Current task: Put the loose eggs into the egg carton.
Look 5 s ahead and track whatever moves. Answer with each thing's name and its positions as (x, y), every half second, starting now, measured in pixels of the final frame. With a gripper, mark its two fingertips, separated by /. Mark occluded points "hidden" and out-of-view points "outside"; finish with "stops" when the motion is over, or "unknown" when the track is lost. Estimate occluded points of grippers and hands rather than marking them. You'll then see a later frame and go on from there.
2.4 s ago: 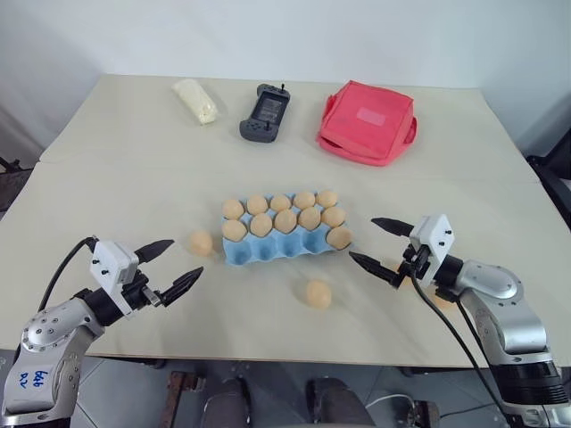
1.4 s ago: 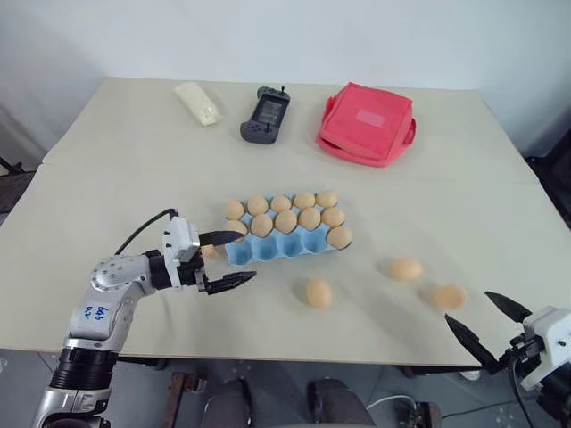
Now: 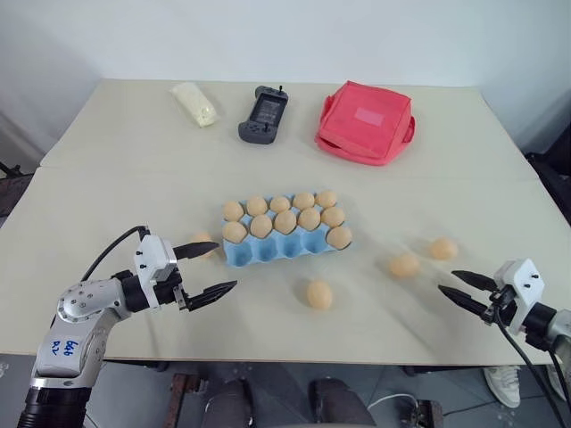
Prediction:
brown egg: (443, 249) (429, 227) (425, 212) (418, 208) (396, 196) (349, 198) (309, 229) (303, 236) stops
brown egg: (404, 266) (400, 264) (397, 262) (393, 260) (387, 258) (385, 257) hidden hidden (395, 260) (398, 261) (391, 255)
brown egg: (319, 295) (315, 294) (313, 294) (309, 293) (305, 292) (305, 292) (307, 292) (310, 291) stops
brown egg: (203, 245) (197, 247) (193, 249) (190, 250) (184, 253) (184, 252) (185, 250) (189, 248) (194, 246) stops
left gripper: (219, 244)/(237, 281) (222, 243)/(241, 280) (226, 242)/(245, 279) (227, 242)/(246, 279) (220, 240)/(240, 276) (206, 243)/(228, 277) (197, 247)/(219, 280) (213, 244)/(233, 278) (237, 240)/(253, 276) (232, 239)/(249, 275) (218, 240)/(238, 275)
right gripper: (451, 272)/(438, 285) (445, 237)/(423, 257) (427, 201)/(402, 221) (411, 192)/(390, 208) (379, 182)/(367, 195) (325, 178)/(315, 197) (287, 196)/(272, 227) (372, 223)/(347, 252) (473, 258)/(439, 283) (417, 244)/(397, 271) (379, 239)/(368, 261)

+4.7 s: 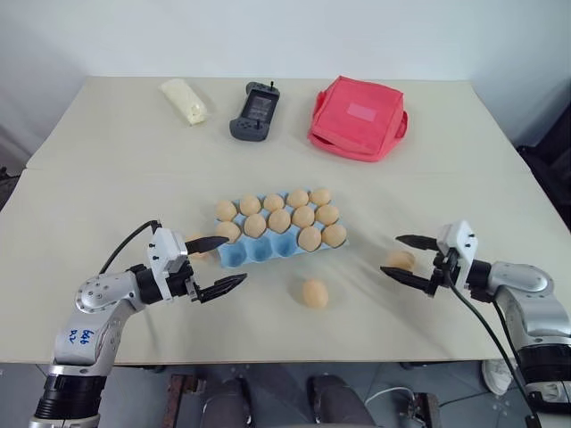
brown egg: (310, 238) (305, 238) (304, 237) (305, 236) (303, 235) (303, 235) (304, 236) (301, 236) (297, 237) (295, 238) (300, 235)
brown egg: (400, 261) (385, 251) (334, 241) (296, 241) (279, 242) (279, 241) (279, 243) (276, 243) (272, 243) (269, 243) (276, 242)
brown egg: (315, 293) (312, 292) (310, 292) (311, 291) (309, 290) (309, 289) (310, 290) (302, 279) (270, 247) (244, 246) (249, 247)
brown egg: (197, 247) (193, 247) (189, 247) (190, 245) (190, 245) (191, 247) (189, 247) (185, 248) (181, 248) (177, 249) (183, 247)
left gripper: (229, 239)/(247, 274) (211, 241)/(231, 276) (206, 245)/(229, 278) (209, 244)/(232, 276) (226, 238)/(245, 273) (227, 239)/(244, 275) (207, 246)/(226, 280) (196, 252)/(217, 285) (192, 252)/(214, 284) (189, 252)/(213, 283) (185, 242)/(211, 273)
right gripper: (395, 238)/(380, 267) (368, 239)/(360, 258) (341, 221)/(332, 249) (333, 212)/(322, 246) (375, 227)/(361, 262) (382, 245)/(372, 279) (321, 256)/(320, 294) (290, 263)/(289, 297) (263, 231)/(255, 264) (248, 217)/(241, 256) (324, 216)/(318, 258)

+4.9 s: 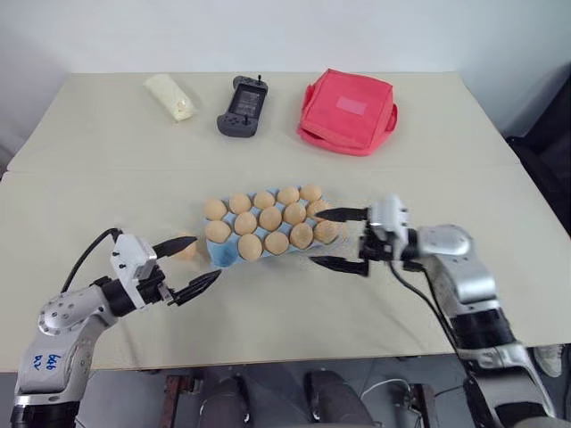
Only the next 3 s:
brown egg: (184, 247) (180, 247) (184, 246) (184, 247) (185, 249) (220, 243) (226, 245)
left gripper: (197, 238)/(221, 270) (136, 259)/(170, 283) (139, 252)/(173, 272) (173, 232)/(201, 249) (192, 233)/(209, 247) (232, 224)/(248, 244) (191, 223)/(215, 251)
right gripper: (314, 215)/(309, 258) (365, 220)/(357, 260) (362, 223)/(354, 264) (354, 225)/(347, 266) (352, 225)/(343, 266) stops

